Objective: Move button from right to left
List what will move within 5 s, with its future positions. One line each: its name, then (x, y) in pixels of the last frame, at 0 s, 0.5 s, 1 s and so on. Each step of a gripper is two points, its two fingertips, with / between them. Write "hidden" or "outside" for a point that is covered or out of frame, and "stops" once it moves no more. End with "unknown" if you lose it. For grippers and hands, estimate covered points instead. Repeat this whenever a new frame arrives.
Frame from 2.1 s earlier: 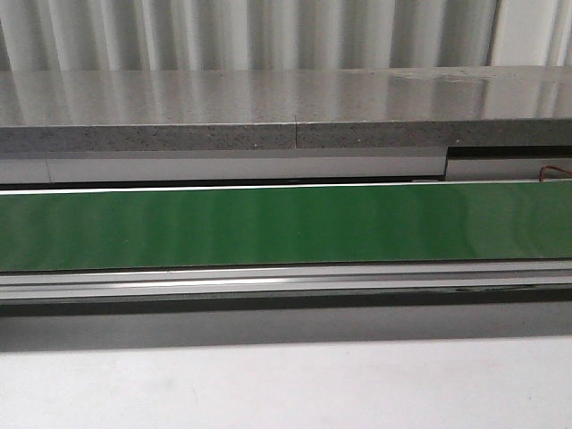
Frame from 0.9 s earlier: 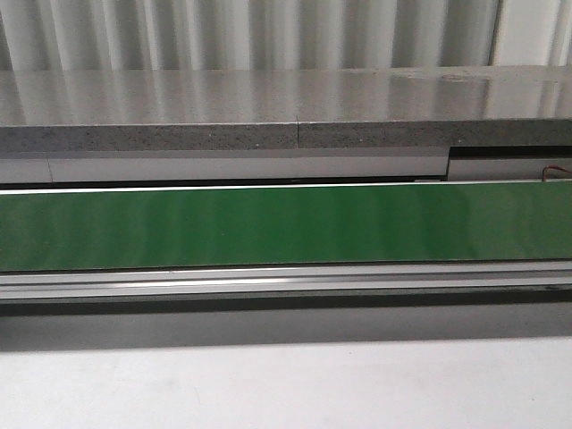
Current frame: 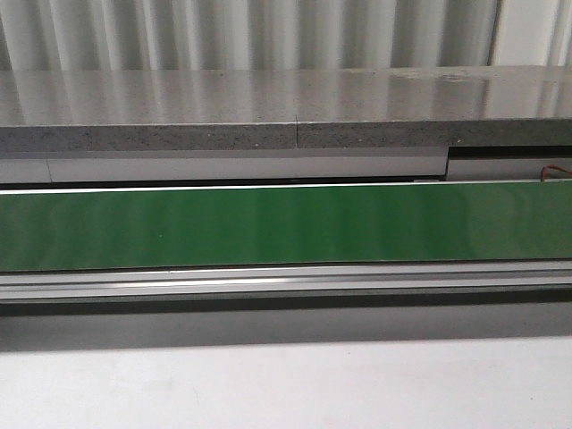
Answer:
yellow push button with blue base: hidden hidden hidden hidden hidden hidden hidden hidden (568, 187) (563, 187) (551, 193)

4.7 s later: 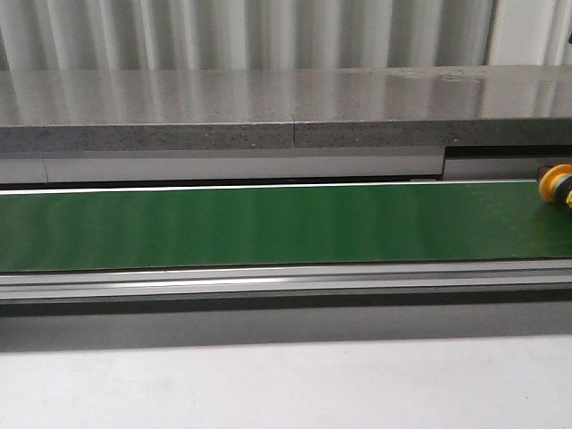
yellow push button with blue base: (559, 188) (545, 196) (528, 203) (500, 204) (468, 205) (437, 206) (406, 207) (376, 207) (345, 208) (314, 209) (283, 210)
robot's left gripper: outside outside outside outside outside outside outside outside (3, 160)/(65, 117) (161, 173)/(224, 140) (240, 220)/(308, 194)

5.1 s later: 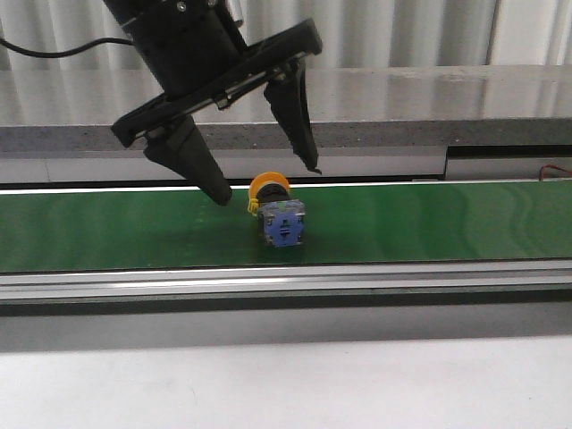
yellow push button with blue base: (276, 210) (242, 211) (242, 202) hidden hidden hidden hidden hidden hidden hidden hidden
robot's left gripper: (245, 231)/(313, 207) (231, 261)/(287, 250) (236, 250)/(277, 242) (138, 176)/(177, 166) outside/(1, 164) outside outside stops

